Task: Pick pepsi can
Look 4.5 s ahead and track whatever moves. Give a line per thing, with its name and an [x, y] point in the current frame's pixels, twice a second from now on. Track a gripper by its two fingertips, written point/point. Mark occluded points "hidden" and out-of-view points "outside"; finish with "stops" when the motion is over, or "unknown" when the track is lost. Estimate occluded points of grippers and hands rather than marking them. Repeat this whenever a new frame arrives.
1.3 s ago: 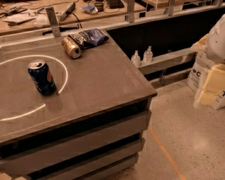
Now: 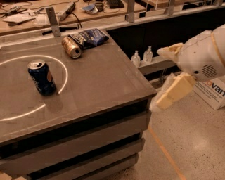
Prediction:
white robot gripper with yellow padded fingers: [152, 109]/[158, 52] [120, 107]/[132, 54] [110, 108]/[124, 54] [97, 91]/[117, 39] [86, 99]/[106, 50] [76, 118]/[93, 73] [69, 116]/[88, 74] [65, 102]/[87, 63] [55, 95]/[77, 56] [45, 93]/[67, 53]

